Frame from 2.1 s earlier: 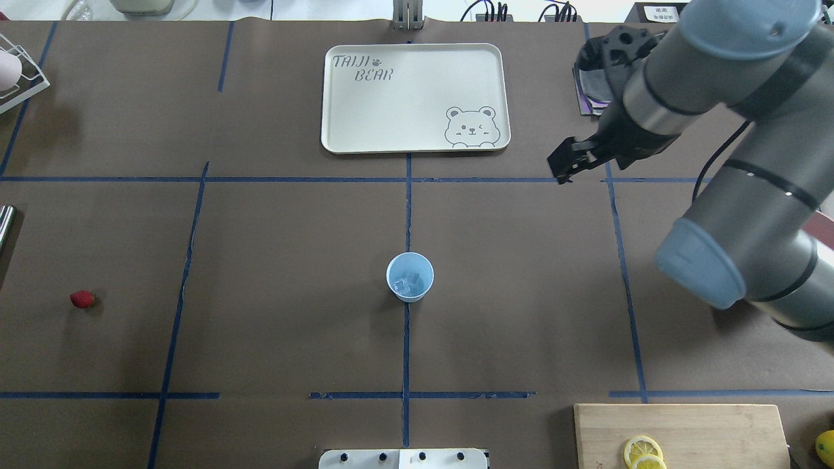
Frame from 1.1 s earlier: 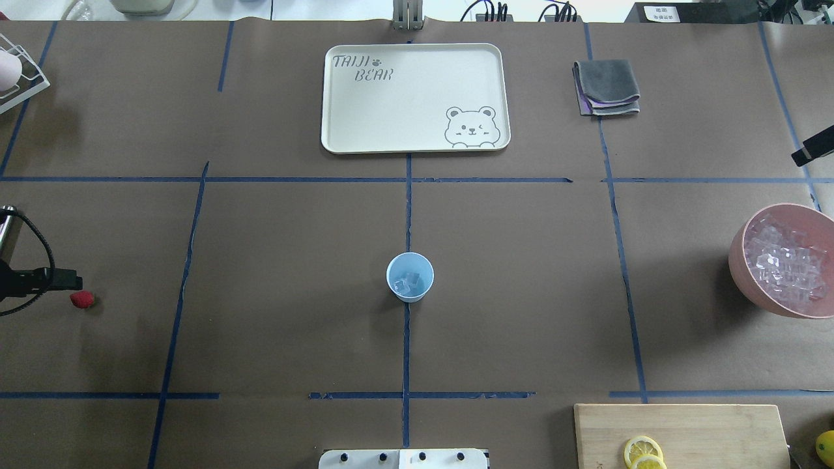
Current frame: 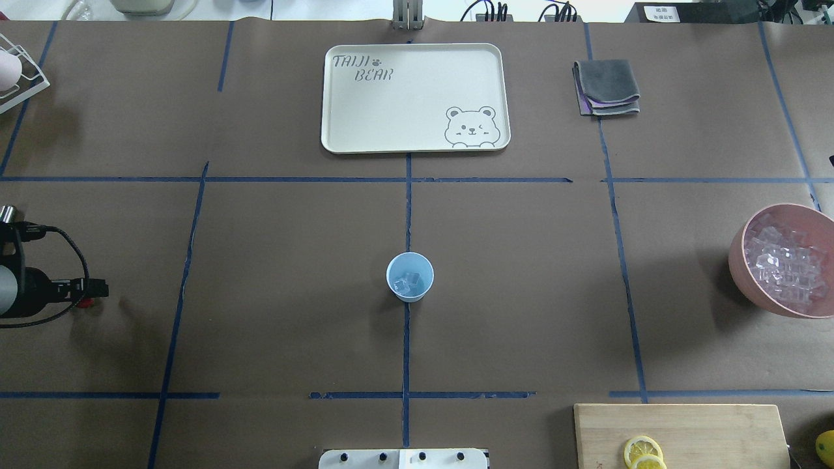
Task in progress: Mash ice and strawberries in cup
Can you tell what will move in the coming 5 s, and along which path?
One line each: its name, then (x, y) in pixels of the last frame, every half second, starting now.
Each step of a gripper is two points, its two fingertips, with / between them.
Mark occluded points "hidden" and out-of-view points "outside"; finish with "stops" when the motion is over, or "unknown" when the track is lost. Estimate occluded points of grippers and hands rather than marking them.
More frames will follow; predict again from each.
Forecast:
red strawberry: (83, 300) (83, 300) (83, 302) (83, 306) (138, 285) (277, 255) (374, 249) (408, 254) (413, 263) (413, 271) (415, 279)
robot's left gripper: (59, 295)/(105, 291) (63, 295)/(104, 290) (76, 294)/(96, 292) (76, 299)/(92, 297) (123, 282)/(141, 280) (266, 243)/(284, 239) (375, 249)/(391, 243) (401, 248)/(416, 242) (402, 259)/(418, 253) (402, 266)/(419, 260) (378, 274)/(428, 255)
robot's right gripper: outside (833, 164)/outside (833, 162)/outside (833, 162)/outside outside outside outside stops

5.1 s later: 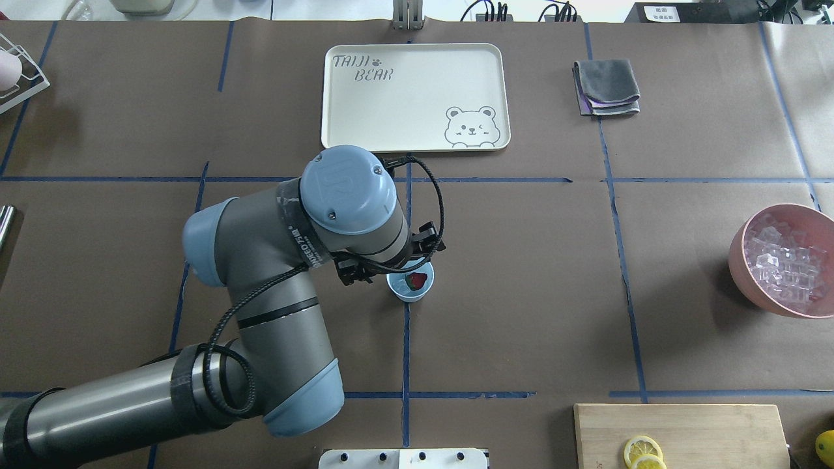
robot's left gripper: (372, 275)/(424, 257) (292, 270)/(350, 259) (179, 237)/(240, 235) (59, 218)/(121, 224) (21, 208)/(78, 214) outside/(15, 211) outside/(4, 220) outside/(6, 219) outside/(10, 222) outside/(18, 225) outside/(20, 227)

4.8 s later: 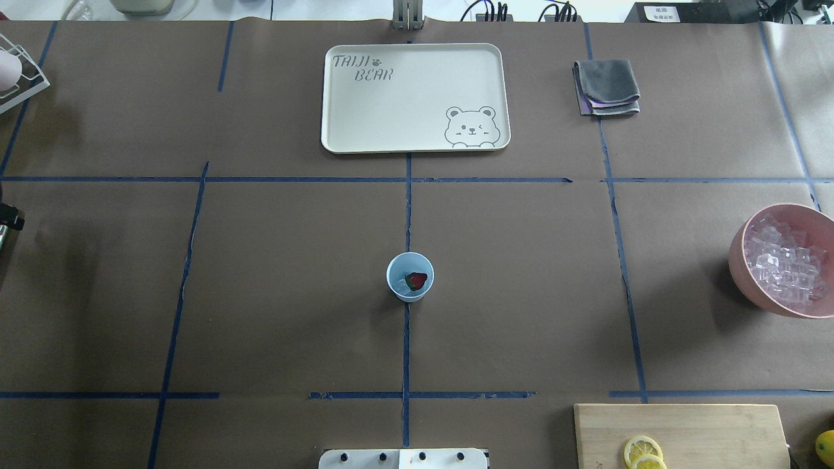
steel muddler with black tip: (3, 231) (3, 231) (3, 231) (2, 231) (5, 229) (27, 199) (84, 128) (148, 89) (242, 101) (313, 140) (340, 162)
robot's left gripper: outside/(19, 226) outside/(19, 227) outside/(16, 228) outside/(8, 228) (3, 214)/(17, 216) (36, 164)/(49, 167) (97, 83)/(109, 89) (154, 37)/(166, 44) (241, 51)/(252, 58) (307, 97)/(317, 104) (331, 119)/(342, 128)

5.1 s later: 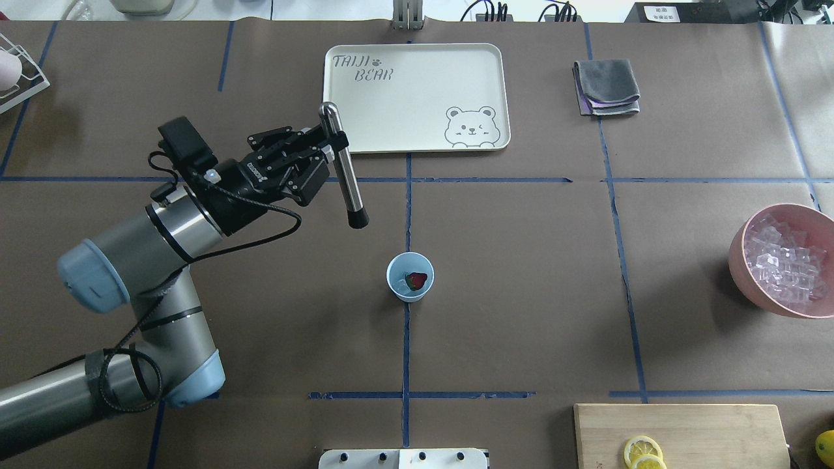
steel muddler with black tip: (344, 165) (373, 220) (390, 232) (405, 238) stops
robot's left gripper: (337, 128)/(348, 137) (369, 188)/(382, 200) (382, 204)/(395, 216) (398, 208)/(412, 221) (411, 209)/(424, 221) stops

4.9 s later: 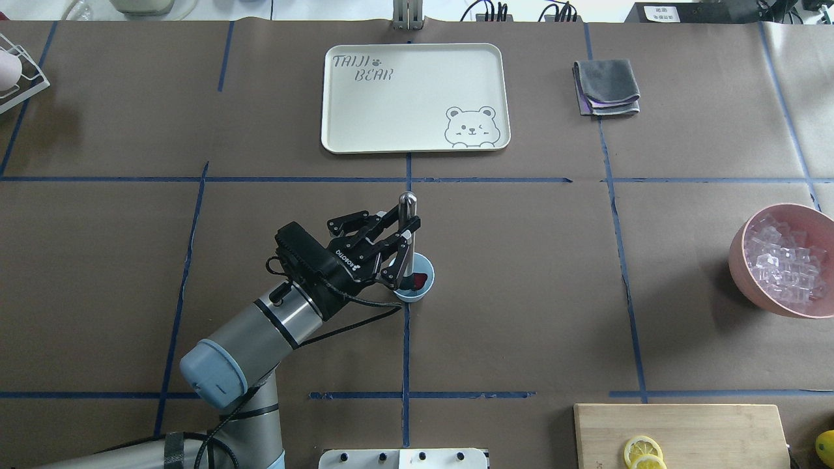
steel muddler with black tip: (408, 244) (408, 233) (393, 192) (346, 144) (264, 120) (182, 143) (97, 183) (36, 230) (4, 237) (0, 223) (1, 232)
robot's left gripper: (405, 208)/(418, 219) (407, 201)/(420, 212) (399, 153)/(414, 163) (338, 99)/(351, 106) (258, 72)/(270, 71) (165, 104)/(176, 99) (91, 153)/(103, 147) (33, 201)/(46, 199) (4, 221)/(17, 220) outside/(1, 228) outside

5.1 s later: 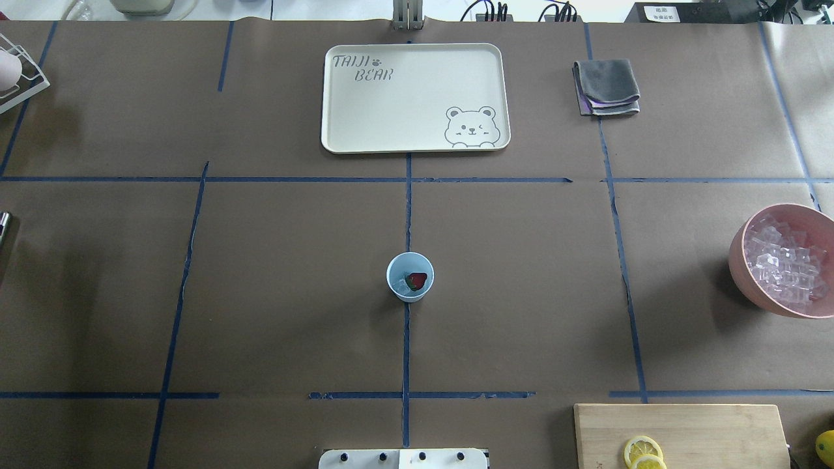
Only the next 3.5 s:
robot's left gripper: outside outside/(7, 228) outside outside outside stops

